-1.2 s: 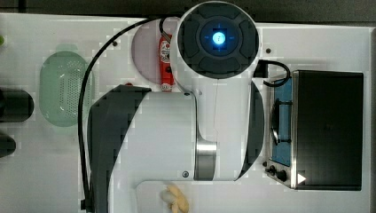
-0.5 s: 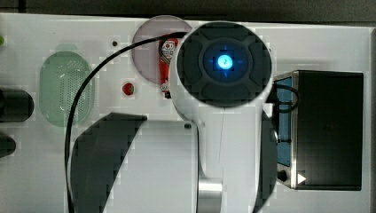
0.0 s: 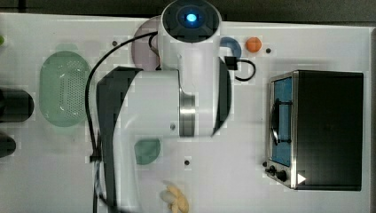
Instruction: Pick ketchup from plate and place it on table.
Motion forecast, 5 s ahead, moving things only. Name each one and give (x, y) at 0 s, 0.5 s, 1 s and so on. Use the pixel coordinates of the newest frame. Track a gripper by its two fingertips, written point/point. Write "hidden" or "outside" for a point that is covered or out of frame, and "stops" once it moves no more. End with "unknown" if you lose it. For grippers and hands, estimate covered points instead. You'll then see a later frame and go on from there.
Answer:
gripper: (197, 107)/(170, 86) (186, 94)/(158, 84) (182, 75)/(157, 68) (183, 69)/(159, 66) (180, 65)/(157, 63) (178, 64)/(161, 63) (179, 56)/(163, 55) (183, 51)/(163, 47) (210, 69)/(189, 63) (214, 114)/(196, 108) (208, 141)/(191, 135)

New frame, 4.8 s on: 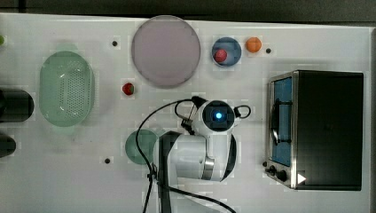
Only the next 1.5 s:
gripper: (210, 136)/(193, 130) (208, 136)/(190, 129) (213, 130)/(190, 120) (216, 105)/(190, 82)

